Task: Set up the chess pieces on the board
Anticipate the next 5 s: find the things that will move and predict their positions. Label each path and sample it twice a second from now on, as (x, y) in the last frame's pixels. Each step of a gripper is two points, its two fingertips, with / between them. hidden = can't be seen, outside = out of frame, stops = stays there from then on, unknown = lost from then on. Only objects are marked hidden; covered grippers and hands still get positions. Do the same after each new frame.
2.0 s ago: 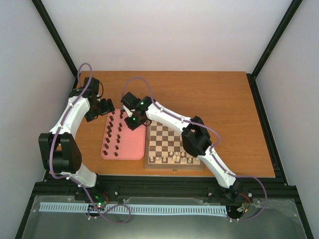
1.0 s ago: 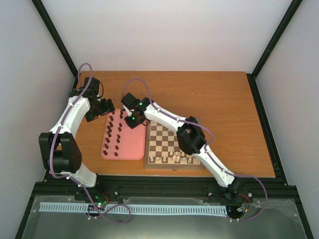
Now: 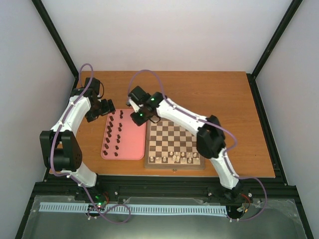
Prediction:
robot's right gripper: (137, 122)/(138, 121) (161, 142)/(162, 141) (167, 149)/(168, 149) (164, 153)/(165, 152) (164, 154)/(165, 152) (164, 154)/(166, 152) (160, 151)/(165, 147) (143, 135)/(150, 130) (130, 121)/(137, 117) (129, 120)/(136, 117) (130, 122)/(135, 119)

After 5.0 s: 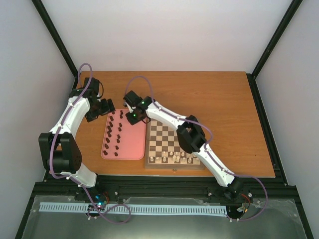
robot's right gripper: (130, 122)/(135, 119) (131, 119)/(134, 118) (132, 119)/(133, 118) (142, 124)/(143, 123) (158, 152)/(159, 151) (158, 152)/(159, 151) (157, 153)/(159, 151) (157, 153)/(159, 152) (157, 153)/(160, 151) (152, 149)/(159, 143) (137, 118)/(145, 113)

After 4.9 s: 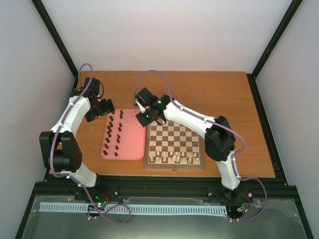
robot's right gripper: (140, 122)/(148, 117) (131, 112)/(137, 108) (132, 116)/(138, 112) (132, 113)/(136, 111) (132, 112)/(133, 112) (136, 112)/(137, 112) (150, 142)/(151, 142) (151, 150)/(152, 149) (150, 152)/(151, 151) stops

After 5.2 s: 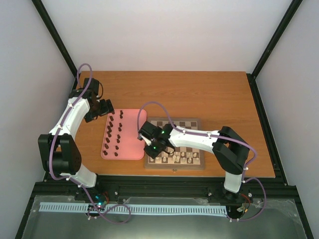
robot's right gripper: (149, 154)/(153, 150) (147, 145)/(153, 139) (169, 151)/(177, 145) (175, 159)/(181, 154) (172, 160)/(178, 155) stops

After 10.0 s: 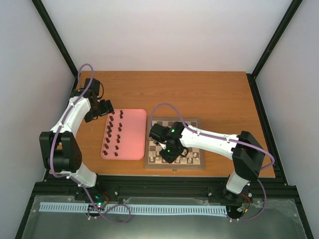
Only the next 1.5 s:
robot's right gripper: (169, 160)/(173, 155) (170, 160)/(175, 155) (164, 153)/(171, 147) (157, 142)/(173, 130)

